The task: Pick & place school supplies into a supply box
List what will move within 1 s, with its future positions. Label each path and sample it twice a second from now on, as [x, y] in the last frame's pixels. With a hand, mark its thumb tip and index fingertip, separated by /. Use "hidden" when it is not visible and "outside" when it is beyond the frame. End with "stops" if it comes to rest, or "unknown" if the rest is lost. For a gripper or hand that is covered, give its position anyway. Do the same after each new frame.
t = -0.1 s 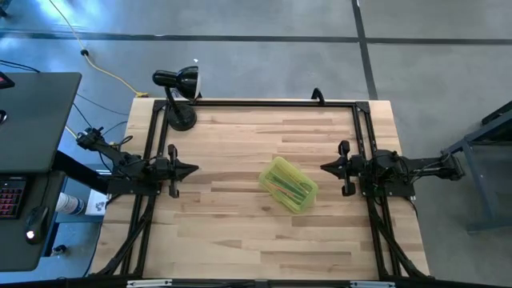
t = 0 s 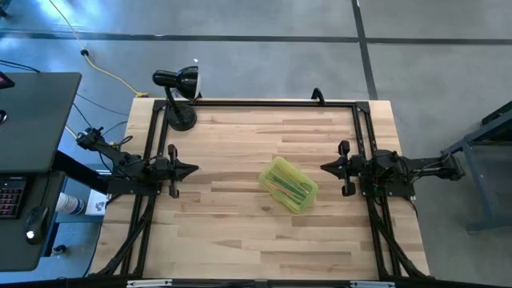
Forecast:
gloved hand: outside [10, 229]/[23, 220] [24, 218]/[34, 210]

